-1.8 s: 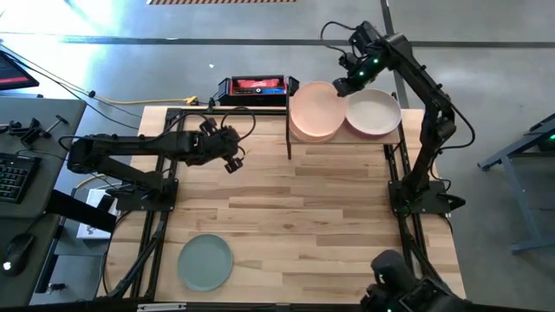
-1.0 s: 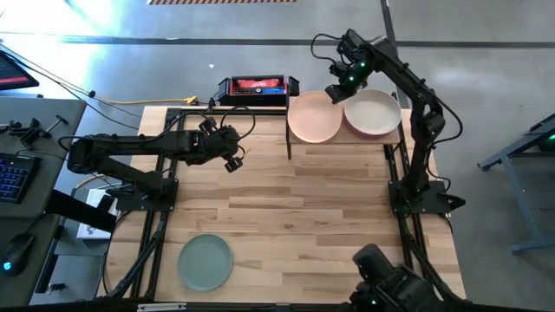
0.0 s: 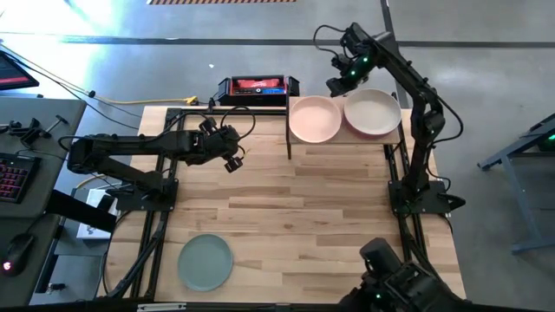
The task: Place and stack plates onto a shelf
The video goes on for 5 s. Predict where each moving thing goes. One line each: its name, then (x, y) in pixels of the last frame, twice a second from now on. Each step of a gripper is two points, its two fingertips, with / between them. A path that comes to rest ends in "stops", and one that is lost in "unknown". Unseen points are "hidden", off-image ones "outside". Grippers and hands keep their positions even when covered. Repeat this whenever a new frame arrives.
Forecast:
robot's left gripper: (232, 136)/(236, 142) (235, 150)/(239, 156) (220, 178)/(223, 183) (206, 200)/(208, 206) (199, 214)/(200, 221) (200, 220)/(201, 227) (208, 225)/(209, 232) (208, 229)/(208, 235) (209, 231)/(209, 237) stops
robot's right gripper: (331, 97)/(334, 96) (330, 104)/(333, 102) (317, 122)/(320, 119) (307, 149)/(309, 145) (302, 172)/(306, 168) (297, 190)/(301, 185) (291, 194)/(294, 189) stops

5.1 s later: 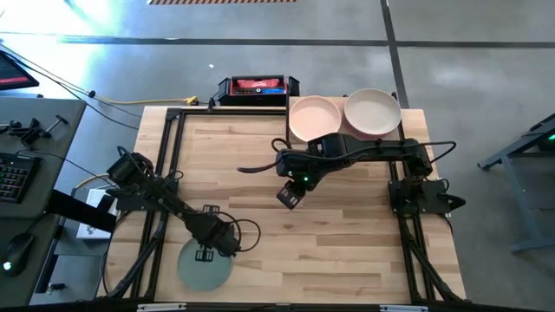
green plate: (205, 263) (211, 257) (226, 230) (235, 187) (249, 170) (259, 168) (259, 169) (259, 167) (264, 167) (266, 168) (274, 171)
robot's left gripper: (209, 235)/(209, 235) (214, 230)/(214, 230) (222, 206)/(222, 206) (220, 169)/(220, 169) (229, 155)/(229, 155) (239, 157)/(239, 157) (237, 158)/(237, 158) (240, 155)/(240, 155) (243, 155)/(243, 155) (243, 155)/(245, 157) (249, 156)/(253, 159)
robot's right gripper: (290, 194)/(294, 190) (298, 193)/(302, 189) (304, 178)/(308, 173) (304, 162)/(308, 157) (286, 149)/(292, 141) (282, 154)/(288, 147) (286, 156)/(293, 149) (279, 159)/(286, 152) (284, 156)/(285, 155) (285, 155)/(285, 155) (292, 155)/(292, 155)

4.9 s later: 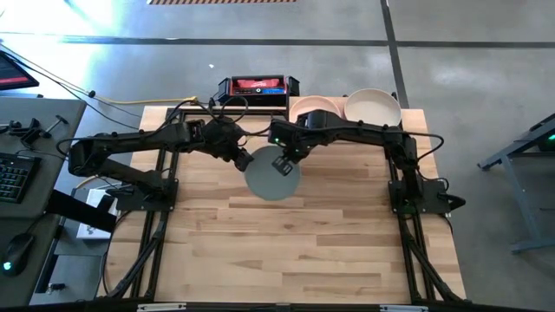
green plate: (272, 172) (287, 162) (301, 135) (314, 108) (315, 116) stops
robot's left gripper: (249, 156)/(253, 158) (245, 146)/(249, 148) (242, 139)/(246, 142) (241, 138)/(245, 140) (240, 138)/(244, 141) (240, 138)/(244, 141) (240, 139)/(244, 141) (236, 142)/(240, 145) (235, 143)/(239, 145) (230, 137)/(233, 141) (206, 118)/(211, 122)
robot's right gripper: (290, 156)/(290, 156) (301, 142)/(301, 142) (314, 116)/(314, 116) (331, 96)/(331, 96) (334, 107)/(334, 107) (332, 105)/(332, 105) (333, 103)/(336, 101) (334, 103)/(338, 101) (335, 104)/(339, 102) (340, 96)/(343, 93) (353, 105)/(355, 100)

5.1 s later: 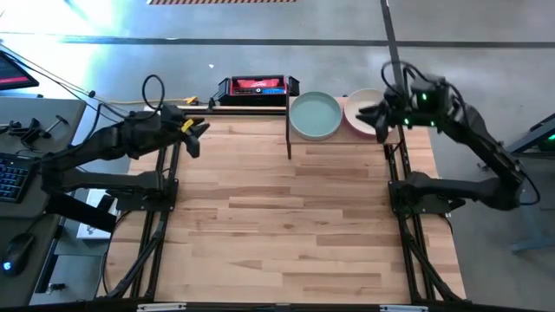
robot's left gripper: (205, 119)/(209, 123) (213, 142)/(215, 147) (204, 150)/(205, 155) (209, 159)/(210, 164) (216, 167)/(217, 171) (217, 171)/(218, 173) (217, 169)/(217, 171) (217, 167)/(217, 169) stops
robot's right gripper: (355, 113)/(357, 109) (354, 147)/(355, 142) (352, 151)/(351, 146) (346, 161)/(345, 156) (343, 170)/(342, 164) (341, 179)/(340, 174) (341, 180)/(340, 175) (339, 178)/(340, 173) (340, 181)/(340, 176) stops

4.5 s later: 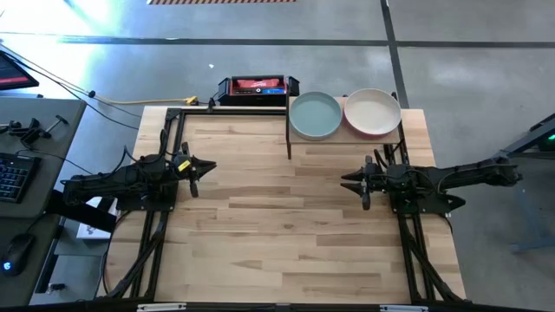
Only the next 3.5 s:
robot's right gripper: (340, 184)/(341, 178) (344, 181)/(344, 176) (352, 175)/(352, 170) stops

